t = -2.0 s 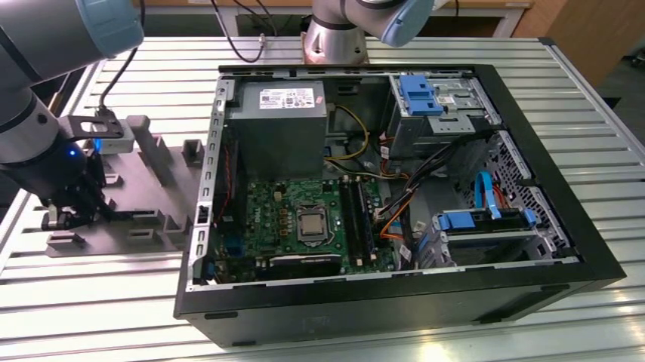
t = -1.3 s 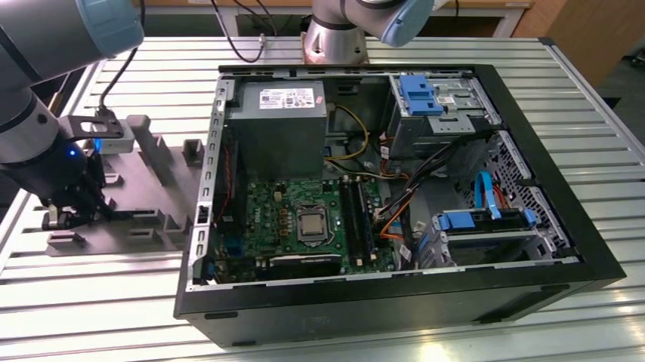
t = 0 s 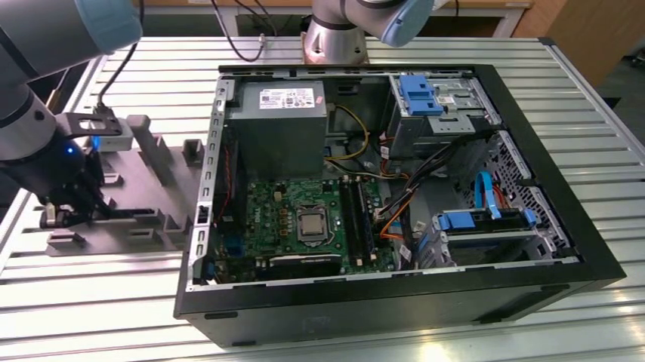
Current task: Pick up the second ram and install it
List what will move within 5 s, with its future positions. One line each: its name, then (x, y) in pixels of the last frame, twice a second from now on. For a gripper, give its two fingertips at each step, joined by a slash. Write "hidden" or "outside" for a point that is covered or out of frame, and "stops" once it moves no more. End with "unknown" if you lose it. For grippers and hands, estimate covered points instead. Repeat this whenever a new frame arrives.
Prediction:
RAM stick: (107, 214) (105, 212) (102, 210) (100, 207) (99, 206) (97, 204) (96, 203) (95, 201) (92, 198) (90, 196) (88, 194)
gripper: (108, 218)/(107, 221) (106, 216)/(105, 219) (103, 214)/(103, 216) (100, 211)/(100, 213) (98, 208)/(97, 211) (97, 208)/(97, 210) (97, 207)/(96, 210) (95, 206)/(94, 208) (93, 204)/(92, 206) (91, 202)/(90, 204) (89, 200)/(88, 202)

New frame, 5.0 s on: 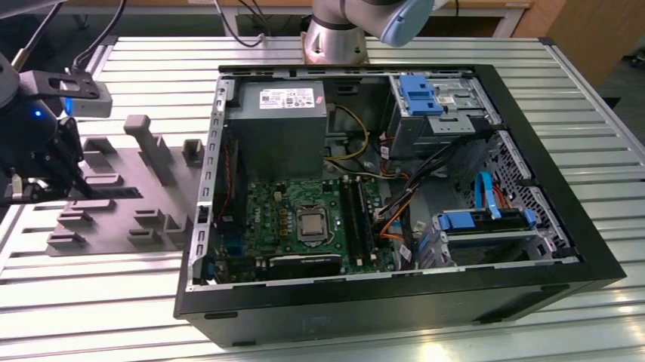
RAM stick: (88, 194) (86, 192) (83, 189) (82, 187) (79, 184) (77, 182) (76, 180) (74, 178) (72, 175) (70, 173) (68, 171)
gripper: (89, 200)/(88, 202) (87, 198)/(86, 200) (85, 196)/(84, 198) (83, 193)/(82, 196) (81, 191)/(80, 194) (79, 189)/(78, 192) (77, 187)/(76, 190) (75, 185)/(73, 187) (72, 183)/(71, 185) (70, 181)/(69, 183) (68, 179)/(67, 181)

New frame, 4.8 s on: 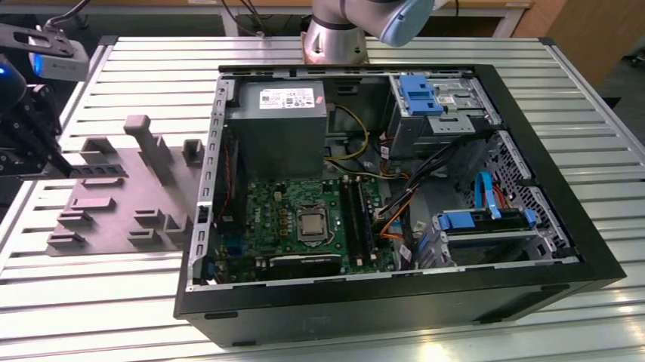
RAM stick: (68, 172) (67, 169) (65, 167) (63, 164) (61, 161) (58, 159) (55, 156) (52, 154) (50, 151) (47, 148) (44, 145)
gripper: (69, 179)/(68, 182) (67, 177)/(66, 180) (65, 175)/(64, 178) (63, 173)/(62, 176) (61, 171)/(60, 174) (59, 169)/(58, 172) (57, 167)/(55, 170) (52, 163)/(51, 165) (50, 160)/(49, 163) (47, 157)/(46, 160) (44, 154)/(43, 157)

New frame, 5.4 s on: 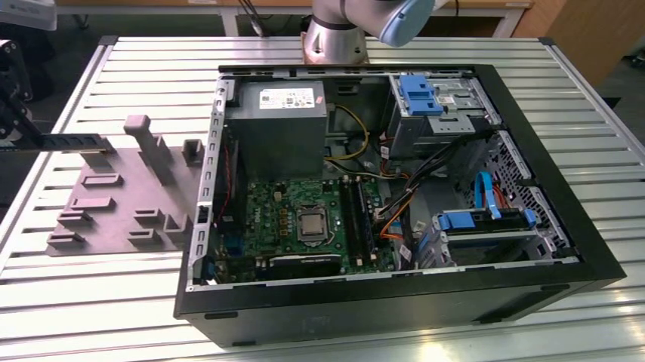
RAM stick: (42, 143) (39, 139) (35, 134) (31, 130) (29, 127) (28, 125) (26, 123) stops
gripper: (42, 152)/(40, 155) (38, 149)/(37, 151) (35, 145)/(33, 147) (31, 141)/(30, 144) (27, 137)/(26, 139) (23, 133)/(21, 135) (22, 132)/(20, 134) (22, 131)/(20, 134) (24, 131)/(23, 134) stops

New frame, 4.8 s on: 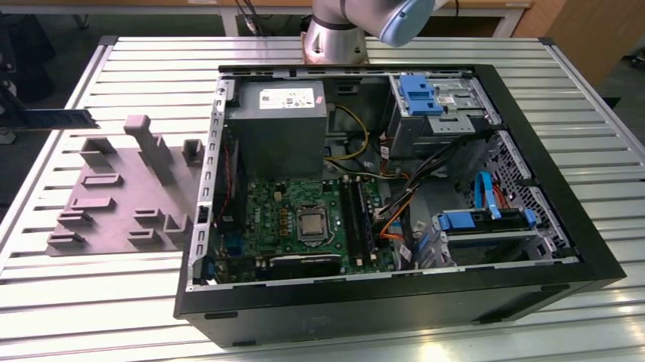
RAM stick: (28, 120) (30, 120) (32, 120) (34, 120) (36, 120) (38, 120) (40, 120) (42, 120) (44, 120) stops
gripper: (28, 131)/(26, 134) (30, 131)/(28, 134) (31, 131)/(29, 134) (33, 131)/(31, 134) (35, 131)/(34, 134) (38, 131)/(36, 134) (39, 131)/(38, 134) (41, 131)/(40, 133) (44, 131)/(42, 133) stops

